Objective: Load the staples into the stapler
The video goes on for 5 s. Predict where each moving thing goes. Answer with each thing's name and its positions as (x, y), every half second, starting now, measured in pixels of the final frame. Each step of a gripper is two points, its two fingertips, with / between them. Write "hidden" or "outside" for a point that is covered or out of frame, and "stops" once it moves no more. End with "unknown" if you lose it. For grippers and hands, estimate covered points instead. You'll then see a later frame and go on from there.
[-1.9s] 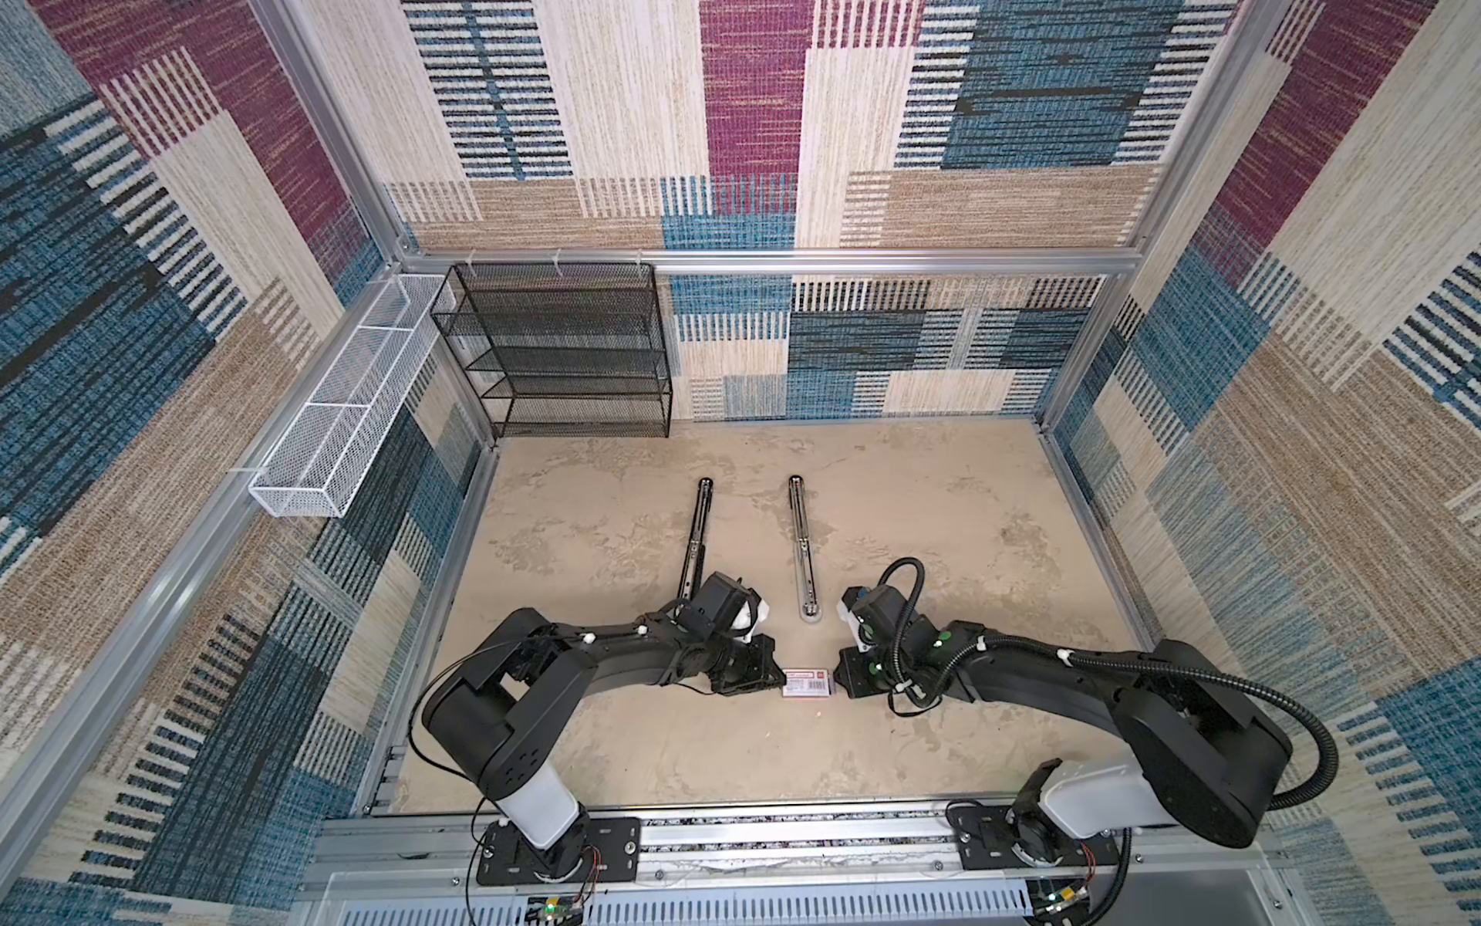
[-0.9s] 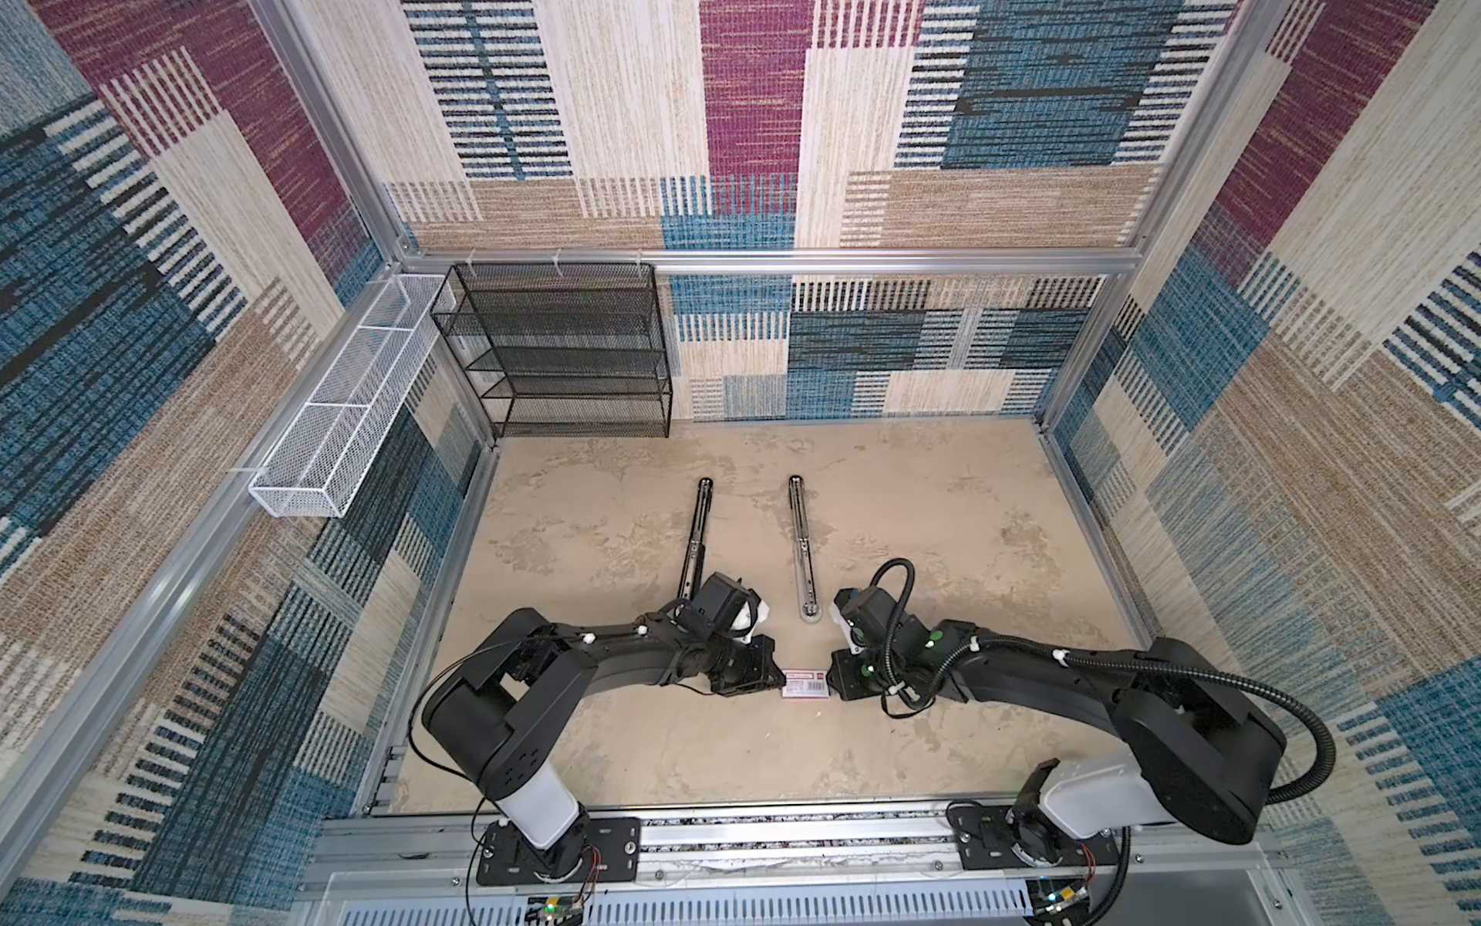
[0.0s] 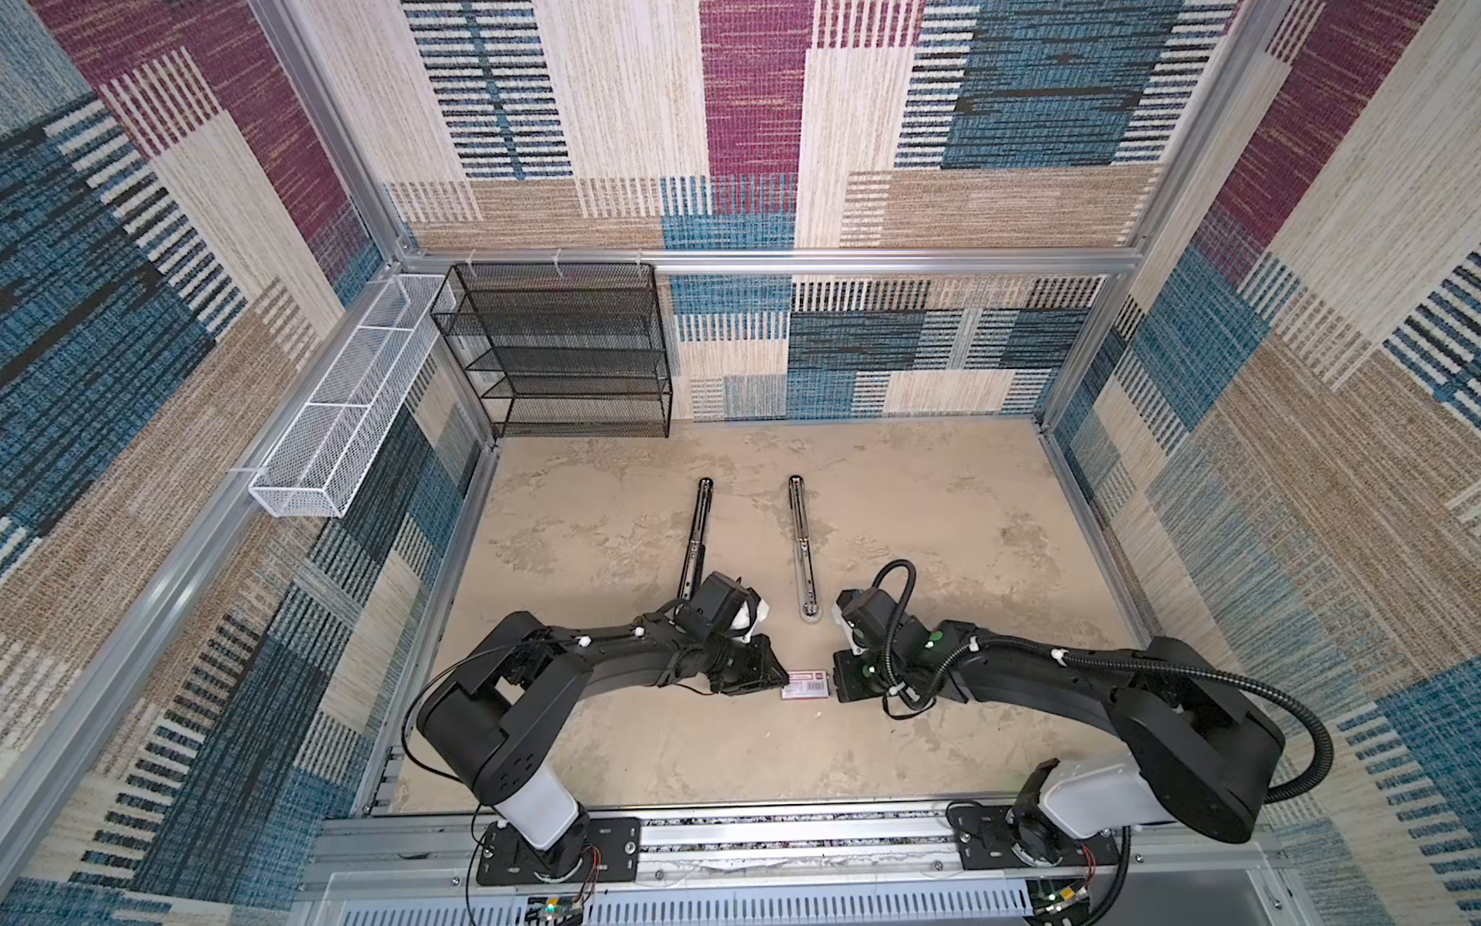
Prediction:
robot's left gripper: (780, 683)/(788, 681) (781, 685)/(782, 685) (780, 684)/(795, 680) (789, 685)/(790, 685) (785, 682)/(786, 681) (763, 677)/(785, 675) (744, 634)/(783, 648) (764, 640)/(790, 678) (782, 642)/(798, 686) (788, 658)/(801, 700) (797, 661)/(808, 699)

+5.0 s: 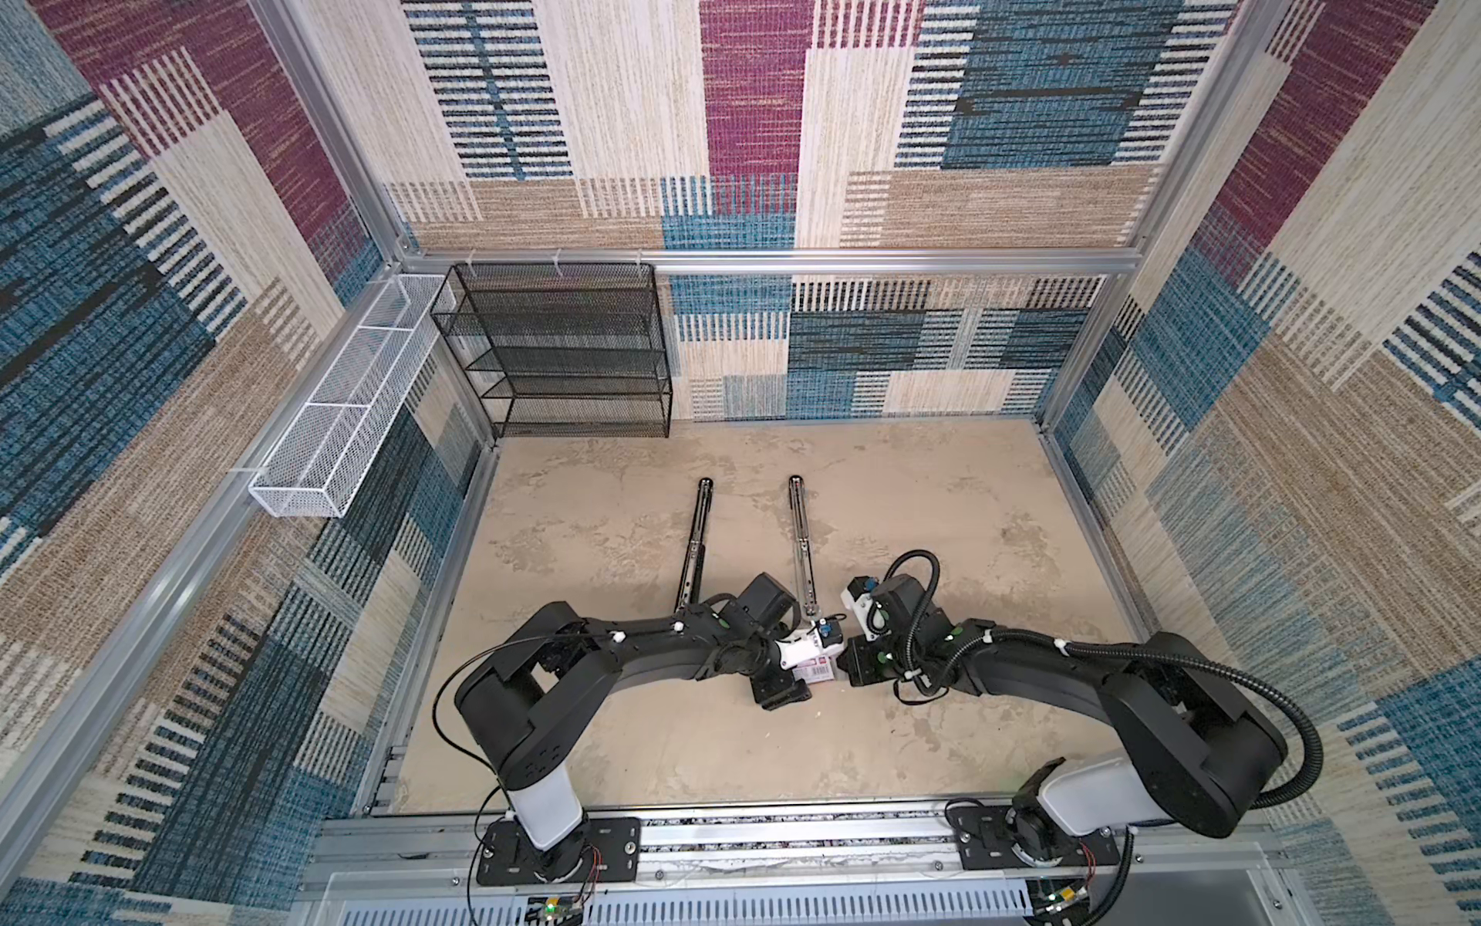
inner tray of staples: hidden hidden hidden hidden hidden hidden hidden (847, 655) (828, 654) (805, 654) (782, 653)
silver staple strip: hidden hidden hidden hidden hidden hidden hidden (861, 653) (843, 652) (821, 651) (798, 651)
robot's left gripper: (797, 661)/(808, 699) (799, 664)/(808, 691) (795, 657)/(806, 695) (801, 646)/(813, 686) (800, 635)/(811, 676) (805, 643)/(813, 685) (806, 651)/(811, 677) (802, 651)/(807, 677) (795, 644)/(803, 679) (773, 632)/(787, 670) (753, 641)/(769, 679)
robot's right gripper: (839, 663)/(840, 663) (847, 660)/(847, 660) (854, 660)/(854, 660) (850, 663)/(851, 663) (851, 661)/(851, 661) (847, 657)/(847, 657) (848, 656)/(848, 656) (866, 649)/(866, 649) (877, 644)/(877, 644) (846, 651)/(846, 651) (806, 647)/(806, 647)

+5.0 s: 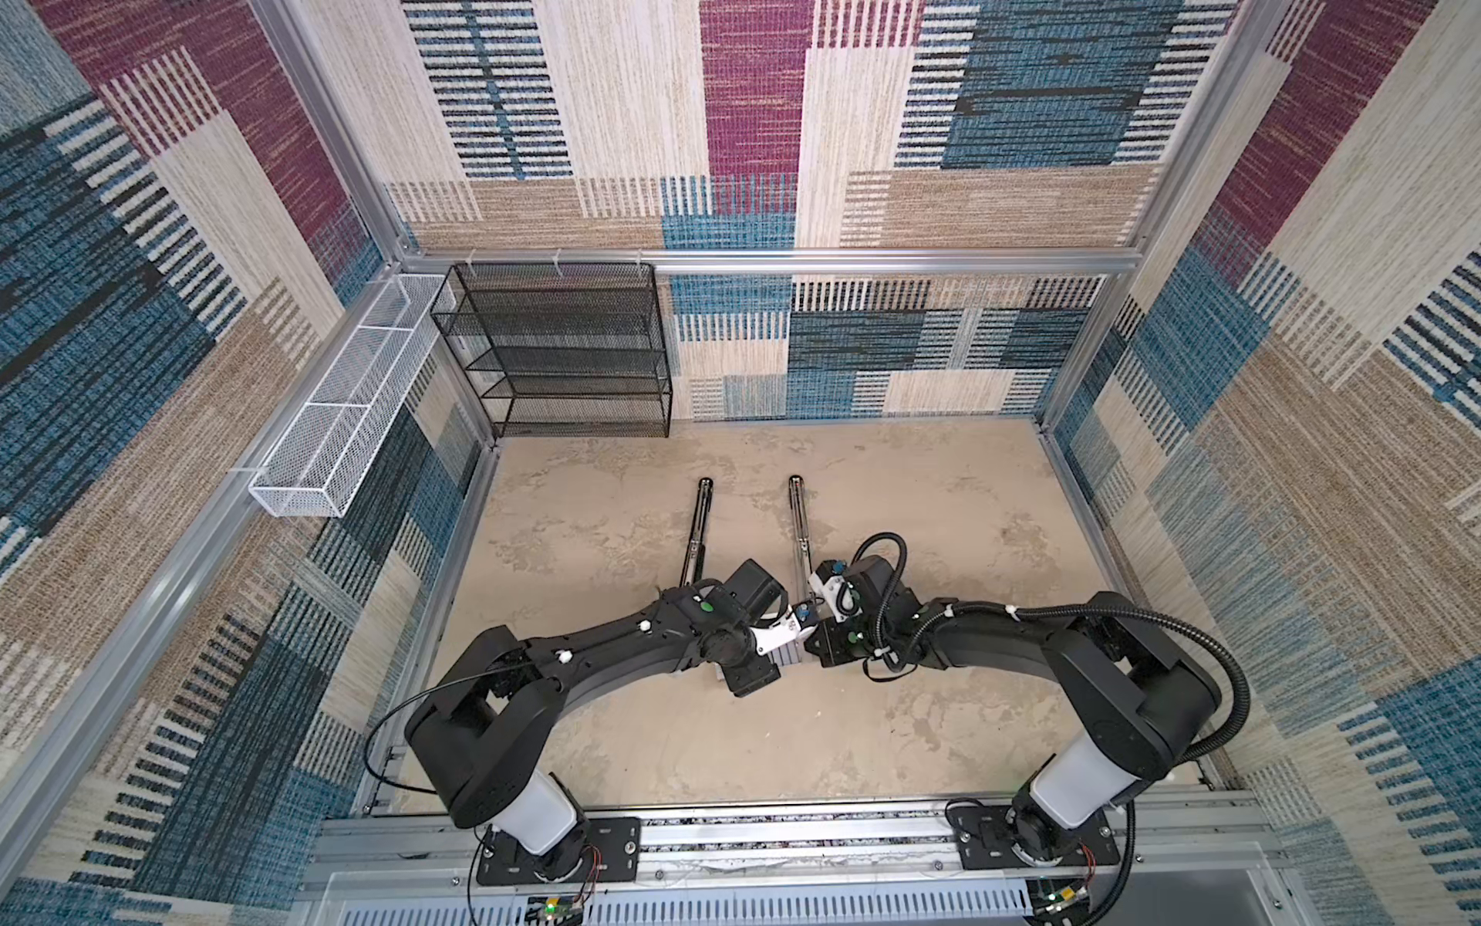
inner tray of staples: (782, 653) (784, 657) (791, 657) (779, 663) (766, 669) (756, 674) (748, 676) stops
silver staple strip: (798, 651) (801, 655) (810, 655) (797, 662) (785, 669) (774, 674) (765, 676) hidden hidden hidden hidden
robot's left gripper: (753, 641)/(769, 679) (747, 647)/(761, 681) (735, 646)/(747, 673) (720, 624)/(742, 658) (688, 610)/(724, 627) (695, 639)/(731, 650) (696, 646)/(733, 653) (728, 669)/(749, 670) (748, 678)/(769, 678) stops
robot's right gripper: (806, 647)/(806, 647) (807, 652)/(808, 652) (821, 649)/(821, 649) (813, 656)/(813, 656) (789, 662)/(789, 662) (790, 685)/(793, 685) (760, 693)/(768, 691) (783, 679)/(788, 678) (810, 670)/(817, 669) stops

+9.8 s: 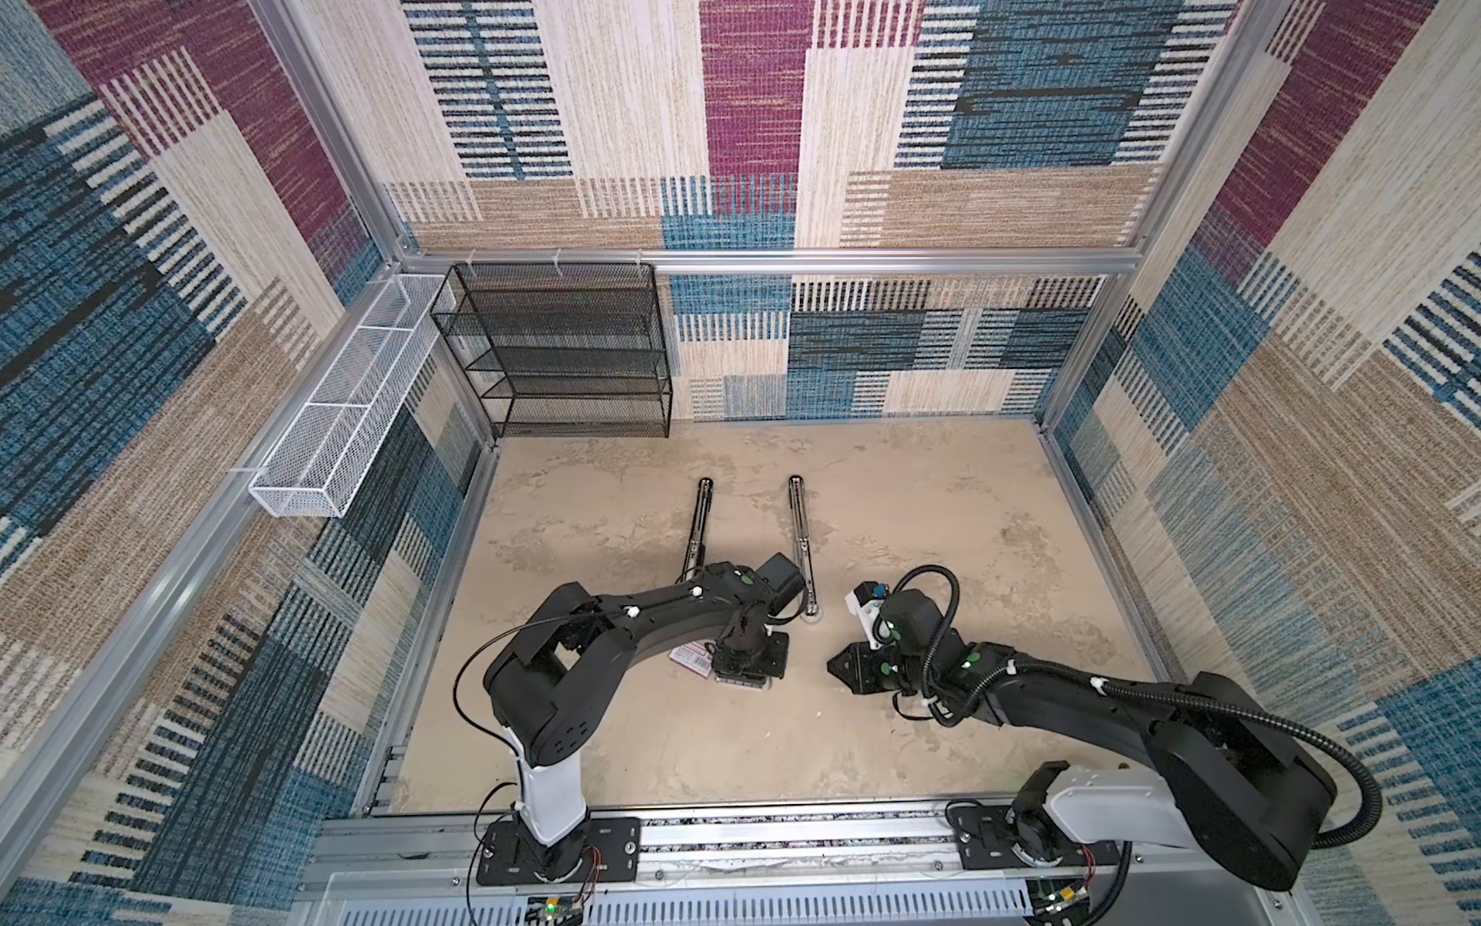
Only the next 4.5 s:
silver staple strip: (764, 676) (764, 671) (782, 617) (799, 580) (807, 580) (810, 583) (812, 586) (814, 581) (806, 544) (801, 526)
robot's left gripper: (761, 681)/(763, 682) (761, 671)/(763, 671) (769, 601)/(770, 601) (802, 590)/(803, 590) (813, 594)/(813, 594) (815, 594)/(815, 594) (815, 594)/(815, 594) (802, 590)/(807, 594) (713, 607)/(741, 604) (692, 630)/(726, 623)
robot's right gripper: (829, 668)/(835, 667) (825, 657)/(832, 656) (836, 576)/(848, 574) (833, 559)/(830, 555) (821, 573)/(815, 567) (815, 575)/(811, 570) (813, 575)/(811, 573) (813, 571)/(812, 569) (806, 529)/(807, 528) (799, 507)/(803, 507)

